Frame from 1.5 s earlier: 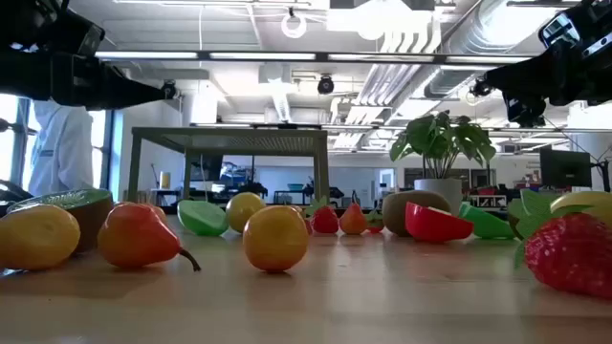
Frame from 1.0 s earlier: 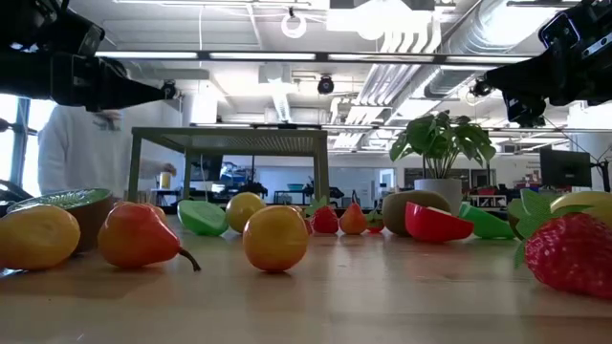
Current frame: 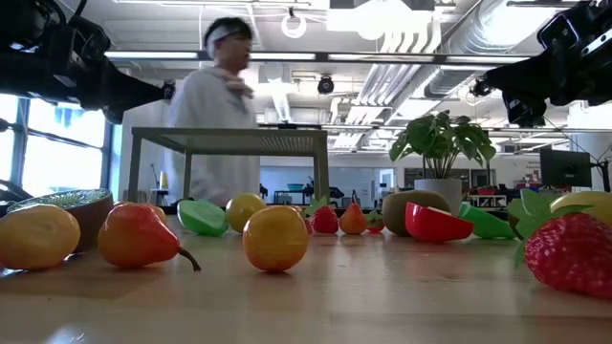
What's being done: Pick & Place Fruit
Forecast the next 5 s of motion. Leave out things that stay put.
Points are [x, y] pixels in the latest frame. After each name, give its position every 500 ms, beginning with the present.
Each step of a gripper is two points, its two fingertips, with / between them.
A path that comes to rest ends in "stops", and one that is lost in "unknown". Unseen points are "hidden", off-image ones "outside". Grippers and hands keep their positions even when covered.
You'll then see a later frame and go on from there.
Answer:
robot's left gripper: [164, 98]/[163, 98] [163, 98]/[163, 98] [164, 98]/[163, 98] [165, 85]/[165, 84] [165, 74]/[165, 74] [164, 52]/[164, 51] [175, 51]/[174, 50] [196, 32]/[196, 31] [197, 17]/[197, 16] stops
robot's right gripper: [485, 80]/[485, 80] [485, 79]/[485, 79] [485, 79]/[485, 79] [485, 73]/[485, 73] [483, 56]/[483, 56] [482, 44]/[481, 44] [461, 29]/[461, 29] [443, 5]/[443, 6] outside outside outside

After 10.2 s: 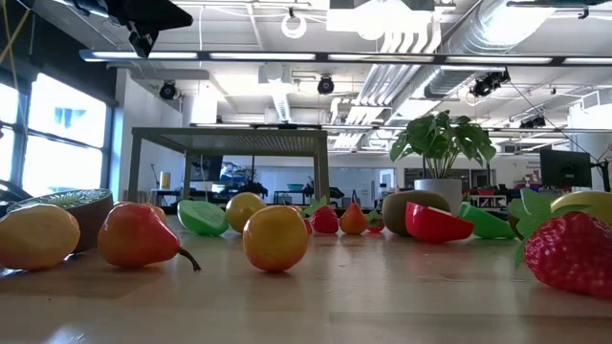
blue and gray colander: hidden hidden hidden hidden [332, 1] [330, 16] [327, 35] [337, 32] [348, 29] [359, 27] [365, 26]
robot's left gripper: [194, 25]/[194, 24] [195, 23]/[195, 23] [195, 23]/[195, 23] [195, 23]/[195, 23] [196, 21]/[196, 20] [198, 24]/[198, 23] [198, 24]/[197, 23] [205, 4]/[205, 4] outside outside outside
robot's right gripper: outside outside outside outside outside [343, 26]/[344, 27] [369, 65]/[369, 65] [385, 61]/[385, 61] [387, 56]/[388, 57] [409, 56]/[409, 56] [416, 52]/[416, 52]

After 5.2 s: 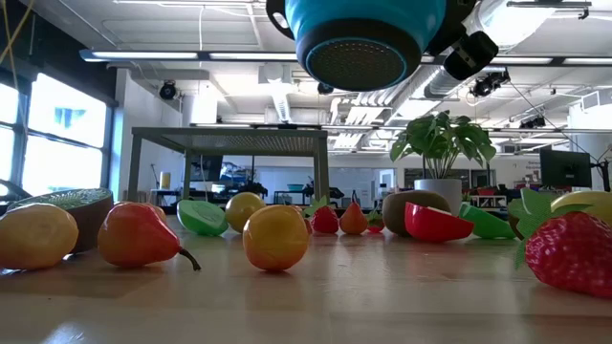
blue and gray colander: [365, 26] [375, 33] [356, 25] [347, 21] [342, 19] [335, 19] [322, 26] [309, 33] [308, 34] [292, 29] [269, 34]
robot's right gripper: [416, 52]/[416, 52] [428, 59]/[428, 60] [430, 54]/[431, 55] [407, 36]/[408, 37] [414, 29]/[414, 30] [413, 10]/[413, 11] outside/[400, 2] outside outside outside outside

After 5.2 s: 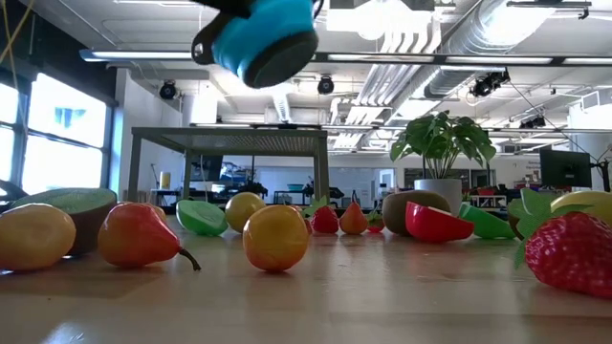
blue and gray colander: [260, 41] [238, 70] [210, 97] [212, 101] [206, 105] [199, 103] [199, 74] [200, 45] [197, 28] [196, 26] [211, 62]
robot's left gripper: [252, 17]/[252, 17] [239, 59]/[239, 60] [214, 86]/[214, 87] [212, 87]/[212, 87] [216, 101]/[216, 101] [212, 96]/[212, 96] [214, 77]/[214, 77] [230, 33]/[231, 34] [231, 25]/[231, 26] [218, 15]/[218, 15] [243, 53]/[243, 53]
robot's right gripper: outside outside outside/[404, 0] outside/[396, 14] stops

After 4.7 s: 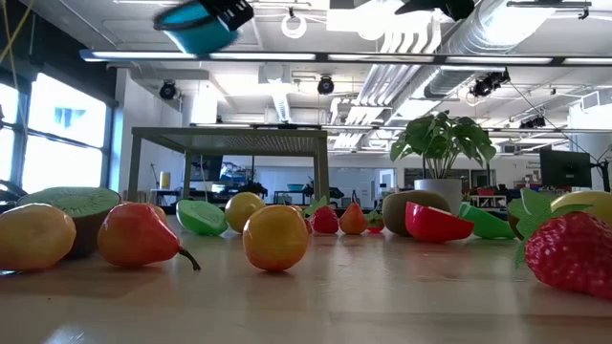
blue and gray colander: [197, 27] [220, 85] [218, 97] [217, 108] stops
robot's left gripper: [226, 20]/[227, 21] [236, 72]/[236, 72] [217, 101]/[217, 101] [221, 108]/[221, 109] [221, 108]/[221, 109] [220, 106]/[221, 111] [236, 68]/[241, 69] [249, 50]/[257, 45] outside outside outside
robot's right gripper: outside/[396, 12] outside/[396, 12] outside/[396, 12] outside/[397, 13] outside/[397, 13] outside/[396, 12] outside/[396, 12] outside/[395, 11] outside/[393, 8] outside outside

